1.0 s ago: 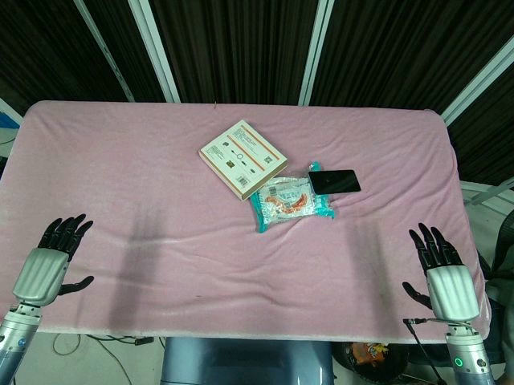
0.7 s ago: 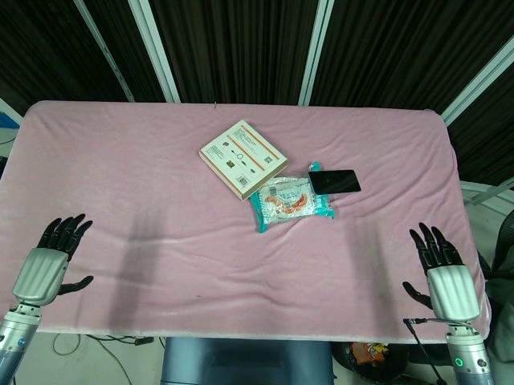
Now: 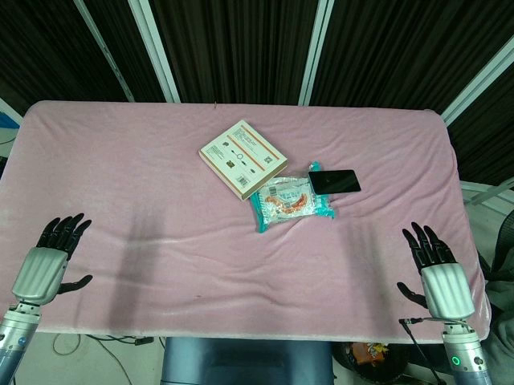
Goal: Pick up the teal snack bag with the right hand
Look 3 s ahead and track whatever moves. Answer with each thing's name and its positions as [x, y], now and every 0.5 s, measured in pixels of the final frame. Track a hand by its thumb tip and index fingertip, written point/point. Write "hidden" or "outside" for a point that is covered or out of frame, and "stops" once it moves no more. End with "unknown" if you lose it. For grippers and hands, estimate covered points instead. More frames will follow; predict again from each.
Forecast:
teal snack bag: [291, 199] [291, 199] [291, 199] [291, 199] [290, 204] [291, 204] [334, 228]
black smartphone: [334, 181] [334, 181] [334, 181] [334, 181] [336, 187] [343, 195] [345, 199]
right robot hand: [398, 283]/[403, 229] [354, 261]/[348, 208] [303, 229]/[288, 181] [291, 222]/[275, 178] [290, 221]/[277, 192] [293, 221]/[281, 192] [338, 250]/[328, 214]

